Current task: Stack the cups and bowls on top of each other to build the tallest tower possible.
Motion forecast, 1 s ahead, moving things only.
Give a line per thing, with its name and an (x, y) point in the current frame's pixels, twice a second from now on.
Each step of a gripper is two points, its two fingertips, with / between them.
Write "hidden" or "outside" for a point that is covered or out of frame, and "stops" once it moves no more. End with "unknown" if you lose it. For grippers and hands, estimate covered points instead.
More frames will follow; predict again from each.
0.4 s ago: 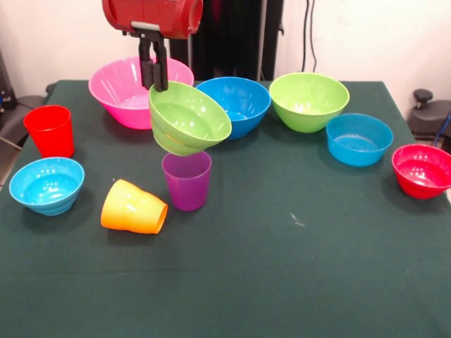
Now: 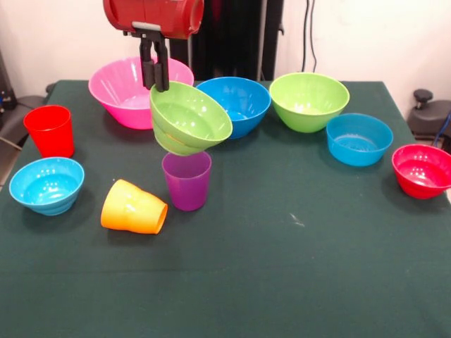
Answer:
small green bowl: (188, 118) (192, 118) (199, 116)
gripper: (158, 90)/(158, 90) (162, 90)/(162, 90) (169, 90)/(169, 90)

